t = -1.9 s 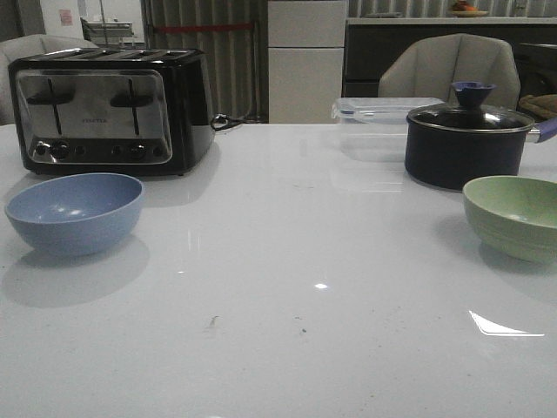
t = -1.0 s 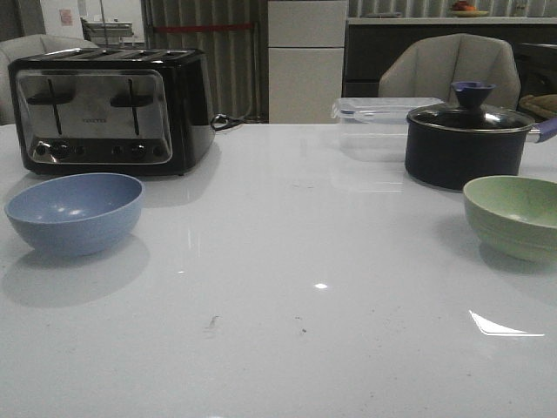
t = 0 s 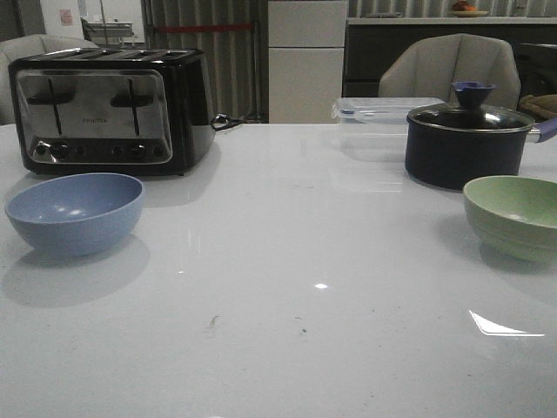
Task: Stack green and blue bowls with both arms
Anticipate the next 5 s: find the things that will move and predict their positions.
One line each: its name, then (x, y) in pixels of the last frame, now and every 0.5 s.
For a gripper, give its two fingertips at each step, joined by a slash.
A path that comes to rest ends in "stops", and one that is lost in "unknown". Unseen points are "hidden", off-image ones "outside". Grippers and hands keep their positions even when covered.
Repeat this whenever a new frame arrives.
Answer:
green bowl: (529, 219) (529, 219) (529, 219) (529, 219) (529, 219) (524, 215) (453, 166) (355, 189) (320, 228) (297, 253) (297, 253)
right gripper: outside outside outside outside outside outside (471, 143)/(490, 139) (395, 174)/(420, 169) (354, 205)/(391, 198) (345, 183)/(394, 176) (442, 77)/(503, 70)

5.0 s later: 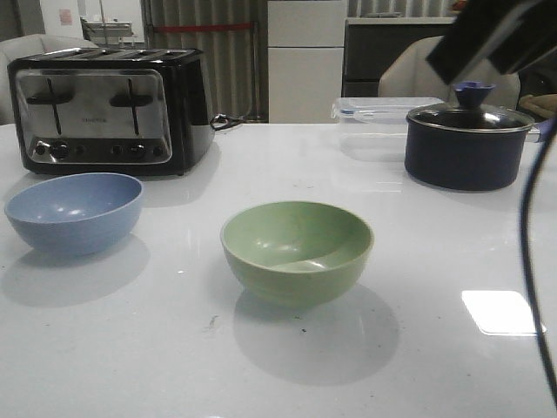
blue bowl: (75, 214) (75, 214) (75, 214) (75, 214) (77, 208) (89, 169) (178, 129) (279, 157) (297, 218) (298, 233) (298, 233)
left gripper: outside outside outside (42, 184)/(1, 180) (48, 202)/(7, 199) (48, 160)/(21, 157) (132, 113)/(110, 110) (230, 139)/(209, 135) (249, 199)/(228, 195) (243, 161)/(213, 158) outside

